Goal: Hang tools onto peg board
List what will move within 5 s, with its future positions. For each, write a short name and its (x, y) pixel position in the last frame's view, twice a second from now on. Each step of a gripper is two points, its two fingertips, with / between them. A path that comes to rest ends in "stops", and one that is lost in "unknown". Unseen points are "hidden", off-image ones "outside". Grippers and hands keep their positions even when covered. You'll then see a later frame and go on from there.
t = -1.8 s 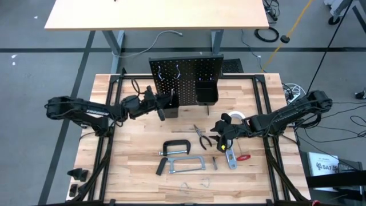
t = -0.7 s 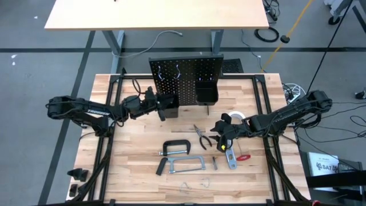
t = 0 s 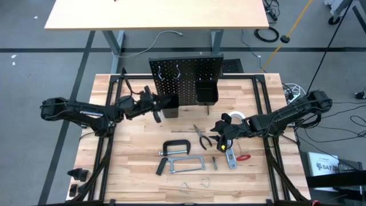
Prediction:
robot's left gripper: (170, 97)/(171, 100) (172, 119)/(173, 123) (171, 138)/(171, 142) (175, 146)/(175, 151) (176, 146)/(176, 153) (177, 144)/(177, 151) (180, 145)/(179, 153) (181, 145)/(180, 152) (182, 143)/(182, 151) (183, 132)/(185, 138) (185, 124)/(187, 128)
robot's right gripper: (209, 137)/(210, 131) (208, 137)/(209, 131) (206, 137)/(208, 131) (205, 145)/(206, 140) (202, 140)/(205, 133) (207, 137)/(210, 131) (207, 140)/(209, 136) (209, 141)/(209, 141) (206, 138)/(207, 138) (205, 133)/(205, 132) (204, 131)/(204, 130)

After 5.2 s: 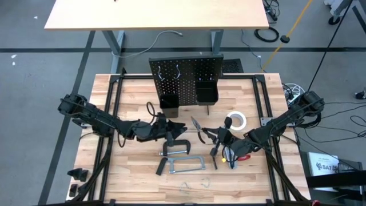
needle-nose pliers: (201, 130) (201, 129) (201, 129) (201, 127) (199, 127) (195, 125) (185, 115) (175, 106) (167, 99) (168, 101) (168, 103)
robot's left gripper: (185, 124)/(187, 128) (195, 125)/(198, 128) (196, 118)/(199, 121) (197, 118)/(198, 119) (198, 119)/(198, 120) (192, 117)/(192, 118) (174, 104)/(175, 105) (168, 93)/(168, 93) (169, 95)/(169, 96) (169, 97)/(169, 98) (168, 96)/(170, 99)
robot's right gripper: (203, 130)/(204, 129) (203, 130)/(204, 129) (204, 129)/(205, 128) (204, 127)/(204, 126) (203, 130)/(204, 126) (209, 136)/(212, 126) (213, 137)/(216, 128) stops

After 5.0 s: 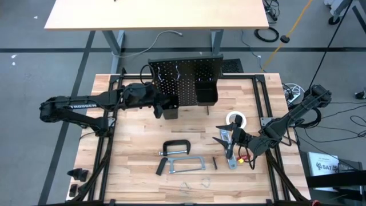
robot's left gripper: (168, 96)/(170, 99) (168, 98)/(170, 102) (169, 121)/(170, 126) (170, 143)/(171, 149) (179, 147)/(179, 152) (179, 147)/(179, 152) (174, 135)/(175, 141) (174, 138)/(174, 144) stops
robot's right gripper: (213, 137)/(216, 128) (213, 137)/(216, 128) (212, 141)/(214, 131) (207, 152)/(208, 142) (208, 159)/(208, 149) (209, 159)/(211, 152) (206, 157)/(208, 151) (208, 156)/(214, 149) (212, 164)/(219, 158) (214, 166)/(218, 161) (215, 164)/(216, 163)

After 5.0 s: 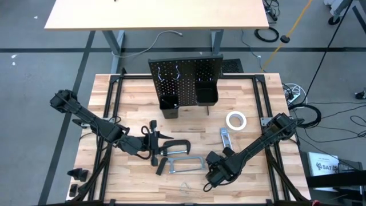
short dark metal bit: hidden hidden (210, 153) (207, 141) (204, 130) (205, 114) (206, 99) (206, 89) (205, 94) stops
robot's left gripper: (174, 138)/(174, 144) (173, 138)/(173, 144) (164, 130)/(165, 135) (160, 132)/(160, 137) stops
robot's right gripper: (215, 164)/(216, 163) (213, 162)/(214, 161) (213, 158)/(214, 157) (212, 150)/(213, 148) (206, 133)/(207, 131) (207, 100)/(208, 98) (206, 91)/(208, 89) (208, 91)/(209, 89) (207, 91)/(210, 89) (203, 114)/(205, 111) (203, 149)/(204, 146)

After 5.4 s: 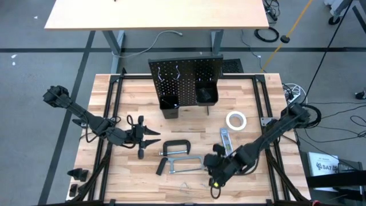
silver wire hook: (205, 183) (205, 183) hidden hidden hidden hidden (201, 168) (199, 146) (201, 111) (202, 95) (204, 90)
robot's left gripper: (161, 134)/(161, 140) (164, 139)/(164, 144) (166, 143)/(165, 148) stops
robot's right gripper: (205, 170)/(205, 166) (205, 181)/(205, 177) (203, 183)/(203, 177) (202, 182)/(202, 176) (201, 181)/(201, 176) (203, 178)/(203, 178) (199, 169)/(199, 169) (196, 146)/(196, 146) (200, 105)/(200, 105) (203, 86)/(203, 86) (205, 83)/(205, 83)

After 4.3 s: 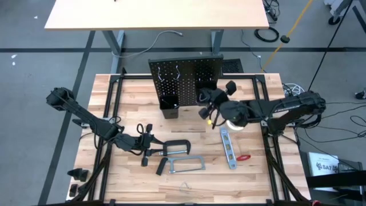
robot's left gripper: (166, 145)/(166, 150) (166, 145)/(165, 150) (166, 145)/(165, 150) (166, 145)/(165, 150) (173, 162)/(171, 167) (184, 176)/(182, 181) (187, 178)/(185, 183) (188, 182)/(185, 186) (189, 185)/(186, 189) (187, 186)/(187, 186) (186, 177)/(186, 177)
robot's right gripper: (203, 89)/(203, 89) (204, 84)/(204, 84) (205, 83)/(206, 82) (204, 87)/(209, 82) (201, 118)/(204, 112) (202, 141)/(205, 135) (202, 146)/(205, 139) stops

